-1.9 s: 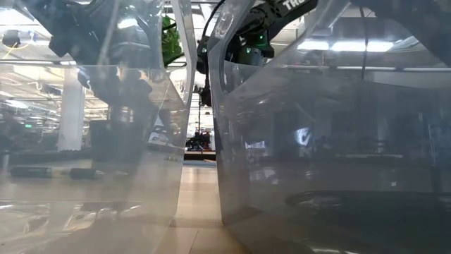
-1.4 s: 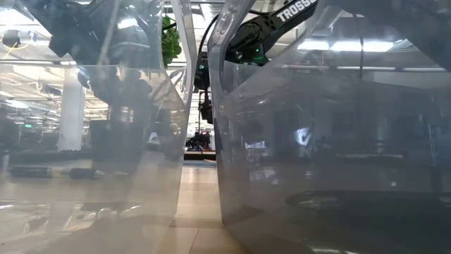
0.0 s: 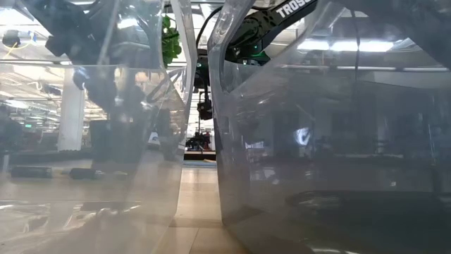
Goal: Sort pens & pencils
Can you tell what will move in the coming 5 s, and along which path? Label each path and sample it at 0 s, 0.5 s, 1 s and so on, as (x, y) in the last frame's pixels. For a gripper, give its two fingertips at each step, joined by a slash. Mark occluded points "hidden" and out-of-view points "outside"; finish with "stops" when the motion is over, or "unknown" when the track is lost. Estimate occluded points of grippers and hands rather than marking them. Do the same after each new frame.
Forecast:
blue mechanical pencil: (189, 163) (189, 163) (189, 163) (186, 164) (180, 166) (171, 167) (162, 167) (159, 167) (159, 167) (161, 160) (155, 142)
left gripper: (121, 126)/(142, 123) (116, 131)/(138, 128) (121, 133)/(142, 131) (113, 145)/(135, 143) (110, 154)/(134, 151) (104, 163)/(132, 161) (97, 171)/(130, 170) (97, 172)/(122, 171) (99, 172)/(113, 171) (99, 171)/(113, 170) (97, 150)/(108, 148)
right gripper: (229, 167)/(243, 167) (229, 167)/(243, 167) (228, 167)/(242, 167) (224, 168)/(237, 168) (218, 169)/(230, 169) (213, 170)/(222, 169) (208, 170)/(214, 169) (206, 170)/(212, 169) (206, 170)/(212, 169) (214, 155)/(221, 154) (233, 123)/(241, 123)

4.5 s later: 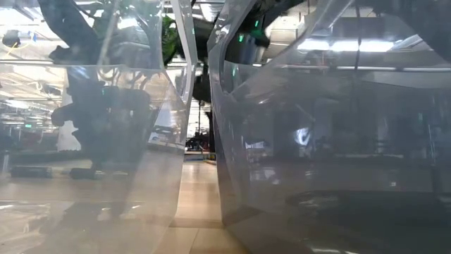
blue mechanical pencil: (161, 160) (155, 142) (123, 75) (93, 29) (58, 26) (36, 32) (33, 36) (34, 39) (35, 41) hidden hidden
left gripper: (99, 171)/(113, 170) (97, 150)/(108, 148) (86, 79)/(94, 77) (66, 35)/(74, 33) (31, 41)/(40, 38) (9, 46)/(19, 44) (8, 51)/(19, 48) (7, 58)/(20, 53) (17, 56)/(32, 54) (41, 42)/(58, 48) (68, 61)/(97, 65)
right gripper: (214, 155)/(221, 154) (233, 123)/(241, 123) (268, 124)/(277, 124) (285, 132)/(294, 132) (285, 134)/(294, 134) (285, 134)/(293, 134) (284, 133)/(292, 133) (283, 133)/(292, 133) (282, 132)/(291, 132) (279, 131)/(287, 131) (271, 131)/(279, 131)

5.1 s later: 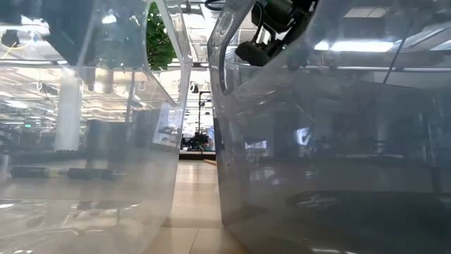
orange wooden pencil: (220, 164) (220, 164) (220, 164) (220, 164) (220, 164) (220, 164) (220, 164) (220, 164) (217, 164) (206, 163) (196, 163)
left gripper: (74, 67)/(106, 69) (88, 134)/(113, 131) (106, 141)/(131, 137) (131, 115)/(147, 112) (131, 113)/(146, 110) (132, 110)/(145, 108) (133, 109)/(144, 107) (132, 110)/(143, 108) stops
right gripper: (269, 131)/(278, 131) (266, 131)/(275, 131) (257, 133)/(265, 133) (243, 141)/(251, 141) (231, 151)/(238, 150) (218, 160)/(225, 160) (210, 166)/(217, 165) (211, 166)/(218, 165) (215, 166)/(221, 165) (222, 167)/(229, 166) (231, 167)/(238, 166)

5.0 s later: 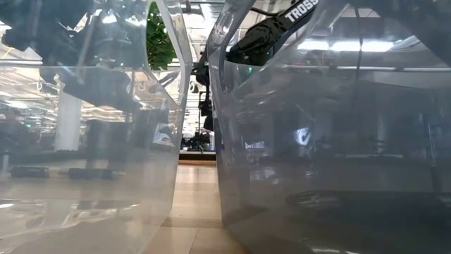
orange wooden pencil: (196, 163) (189, 164) (175, 164) (159, 166) (156, 167) (155, 167) (153, 167) stops
left gripper: (130, 112)/(141, 110) (129, 113)/(140, 111) (114, 121)/(128, 120) (85, 137)/(96, 134) (85, 141)/(99, 139) (83, 150)/(99, 148) (81, 159)/(100, 157) (80, 168)/(100, 167) (80, 168)/(100, 167) (81, 169)/(96, 168) (82, 169)/(93, 168)
right gripper: (231, 167)/(238, 166) (233, 167)/(240, 167) (214, 168)/(221, 167) (195, 169)/(201, 169) (193, 169)/(199, 169) (192, 169)/(198, 169) (191, 169)/(198, 169) (190, 169)/(197, 169) (189, 167)/(195, 168) stops

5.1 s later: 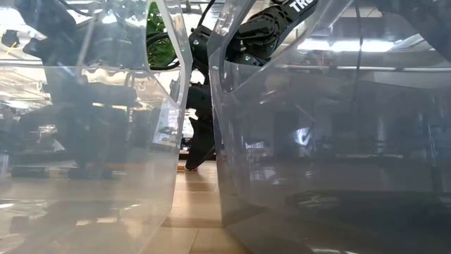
orange wooden pencil: (151, 167) (149, 162) (152, 149) hidden hidden hidden hidden hidden hidden (37, 210) (37, 210)
left gripper: (82, 169)/(93, 168) (82, 169)/(93, 168) (89, 161)/(99, 159) (73, 75)/(83, 73) (56, 10)/(66, 8) (33, 32)/(43, 29) (12, 50)/(23, 48) (13, 45)/(31, 46) (15, 41)/(40, 44) (27, 35)/(59, 51) (48, 117)/(76, 110)
right gripper: (186, 168)/(192, 169) (204, 142)/(211, 141) (236, 116)/(245, 116) (267, 116)/(276, 116) (292, 117)/(300, 117) (290, 121)/(299, 121) (287, 119)/(296, 119) (270, 114)/(279, 114) (253, 109)/(263, 109) (236, 106)/(247, 106) (195, 128)/(204, 128)

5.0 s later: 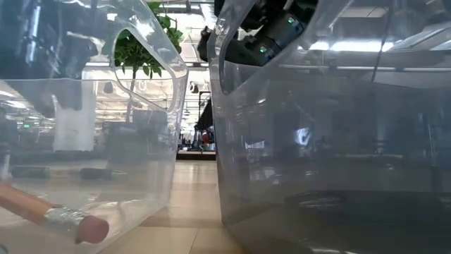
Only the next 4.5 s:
black pen: (65, 173) (65, 173) (65, 173) (65, 173) (68, 172) (74, 172) (82, 170) (91, 168) (101, 168) (113, 167)
left gripper: (48, 117)/(76, 110) (19, 125)/(51, 120) (3, 135)/(39, 132) (4, 157)/(41, 156) (13, 171)/(44, 170) (23, 175)/(44, 174) (33, 176)/(47, 174) (45, 171)/(56, 169) (66, 153)/(77, 151) (85, 143)/(94, 141)
right gripper: (195, 128)/(204, 128) (193, 124)/(201, 125) (193, 123)/(200, 125) (193, 123)/(200, 126) (195, 125)/(202, 127) (199, 128)/(206, 130) (211, 125)/(219, 127) (233, 118)/(242, 120) (272, 111)/(281, 112) (301, 111)/(310, 113)

